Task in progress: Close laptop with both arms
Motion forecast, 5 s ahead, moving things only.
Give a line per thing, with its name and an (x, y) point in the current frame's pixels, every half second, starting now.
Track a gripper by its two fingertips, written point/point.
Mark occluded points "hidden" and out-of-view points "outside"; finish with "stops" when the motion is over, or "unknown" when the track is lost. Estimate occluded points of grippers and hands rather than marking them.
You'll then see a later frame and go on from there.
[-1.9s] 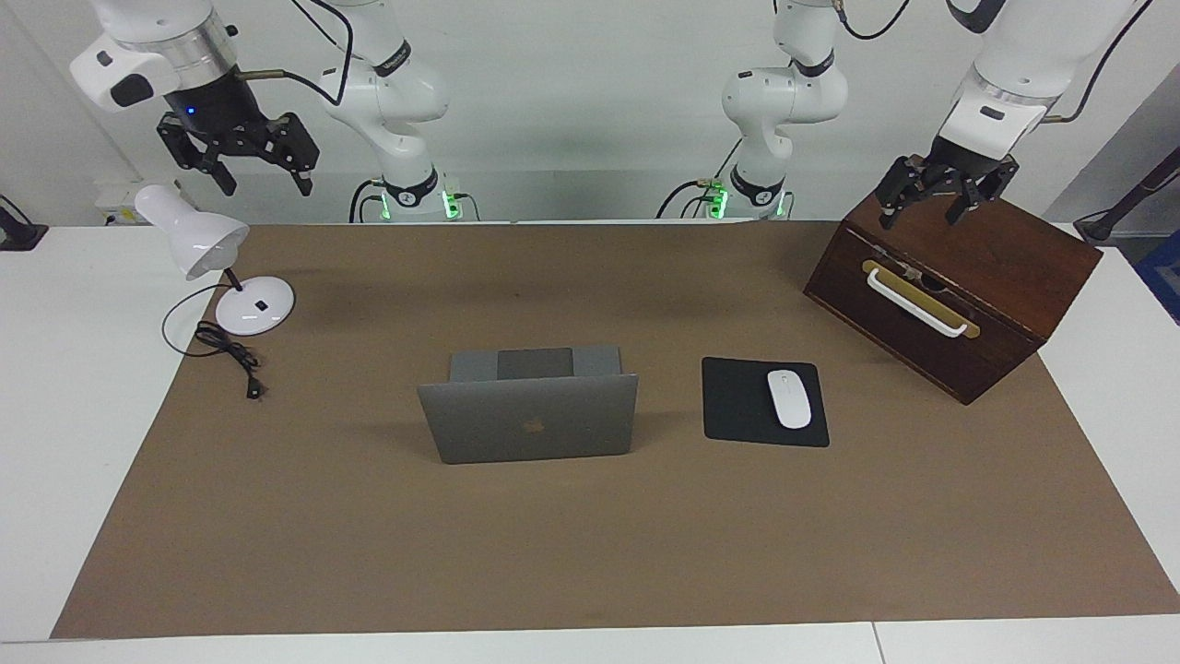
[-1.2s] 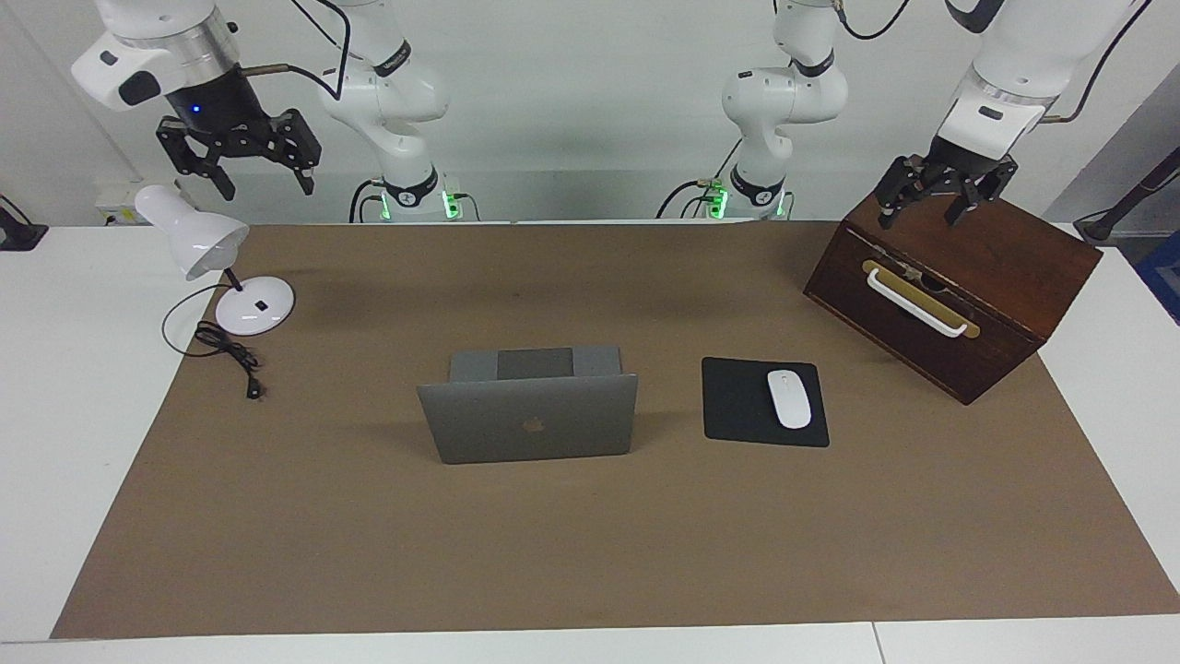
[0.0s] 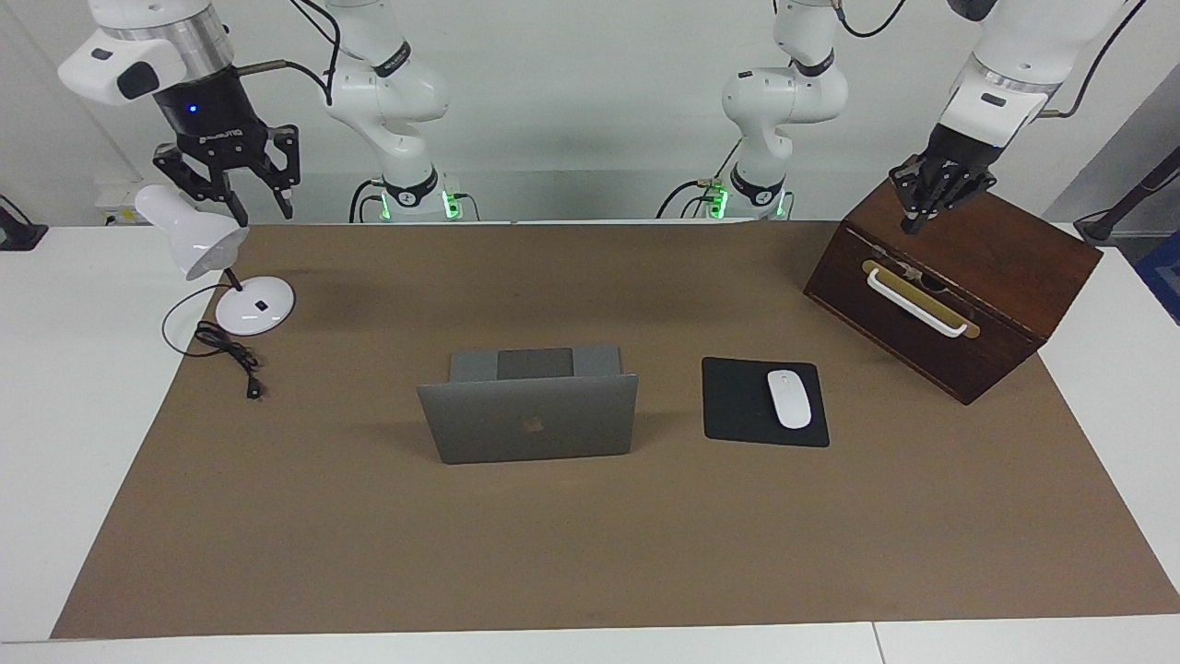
robot's left gripper: (910, 229)/(911, 229) (841, 262)/(842, 262) (754, 271)/(755, 271) (707, 265)/(707, 265) (671, 296)/(671, 296) (641, 334)/(642, 334) (619, 346)/(620, 346) (614, 360)/(615, 360) (615, 367)/(615, 367) (597, 359)/(597, 359) (604, 363)/(604, 363)
robot's right gripper: (246, 221)/(288, 214) (308, 262)/(308, 262) (359, 300)/(359, 300) (422, 370)/(422, 370) (456, 403)/(457, 403) (488, 421)/(489, 421) (501, 425)/(501, 425) (523, 419)/(524, 419) stops

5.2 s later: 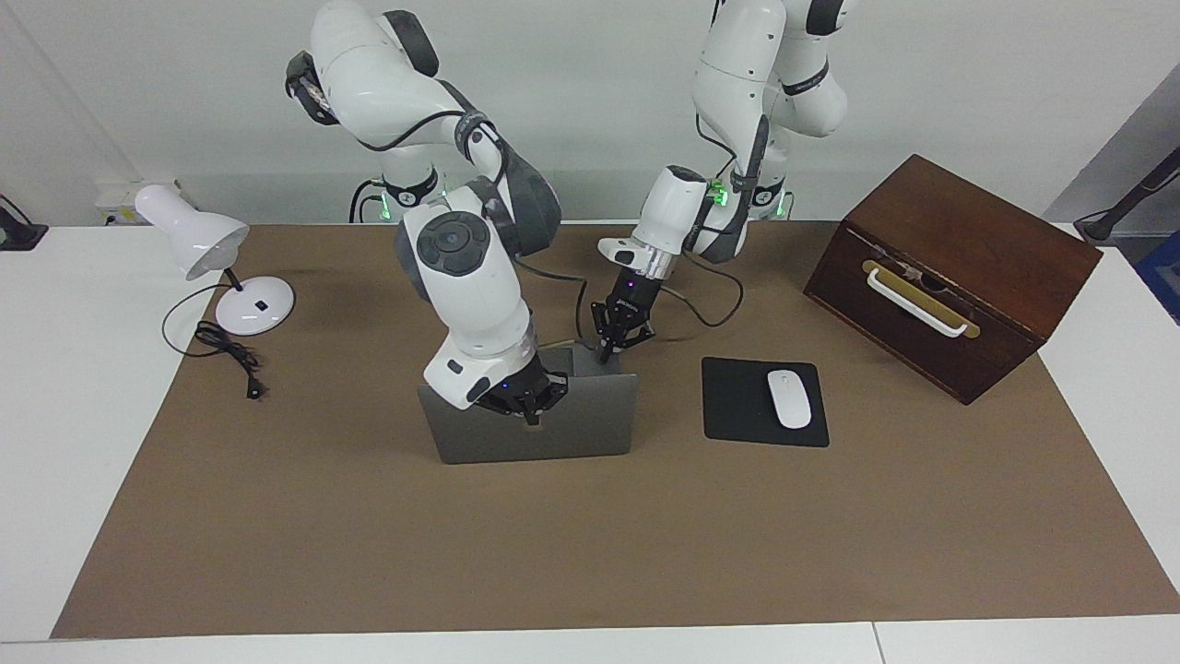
robot's right gripper: (532, 420)/(533, 420) (532, 411)/(532, 410) (534, 407)/(535, 407) (535, 406)/(535, 406) (534, 405)/(534, 405) (536, 409)/(537, 408) (538, 413)/(539, 413) (539, 414)/(539, 414) (539, 413)/(539, 413) (531, 396)/(531, 396) (515, 364)/(516, 364)

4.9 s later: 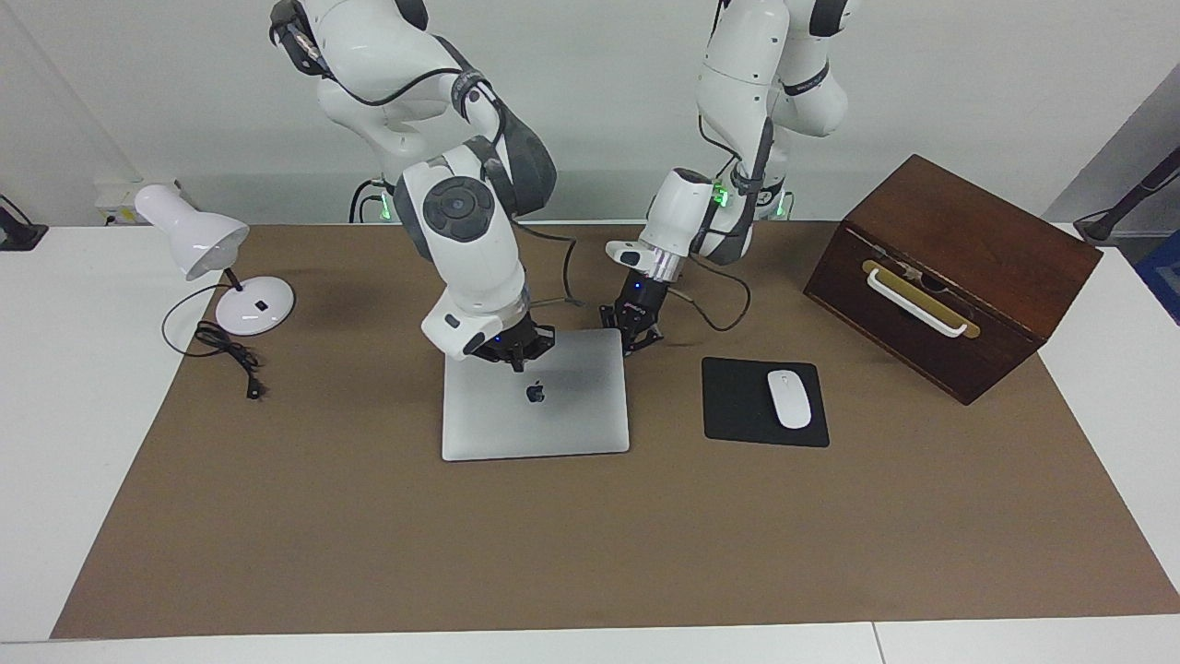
robot's left gripper: (613, 366)/(613, 367) (615, 366)/(615, 366) (622, 358)/(623, 358) (624, 321)/(624, 321) (659, 266)/(659, 266) (684, 235)/(684, 235) (731, 202)/(731, 202) (812, 171)/(813, 171) (858, 147)/(858, 148) (907, 131)/(924, 135) (915, 114)/(980, 122)
robot's right gripper: (517, 367)/(518, 367) (479, 334)/(488, 333) (431, 305)/(488, 304) (421, 286)/(484, 286) (402, 260)/(467, 261) (364, 240)/(431, 243) (326, 226)/(392, 233) (302, 229)/(369, 236) (286, 247)/(353, 252) (260, 251)/(330, 256) (248, 260)/(314, 266)

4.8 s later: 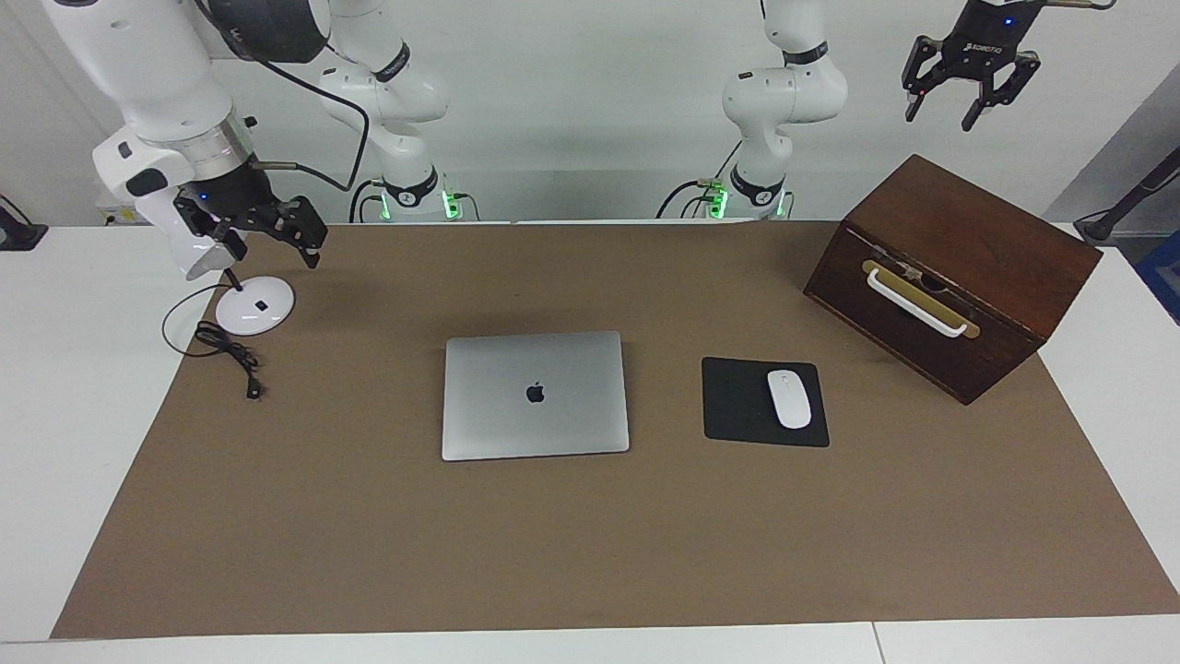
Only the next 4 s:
robot's left gripper: (913, 118)/(964, 125) (923, 114)/(990, 120) (927, 151)/(994, 156) (914, 192)/(980, 196) (901, 206)/(967, 208) (899, 215)/(962, 214) stops

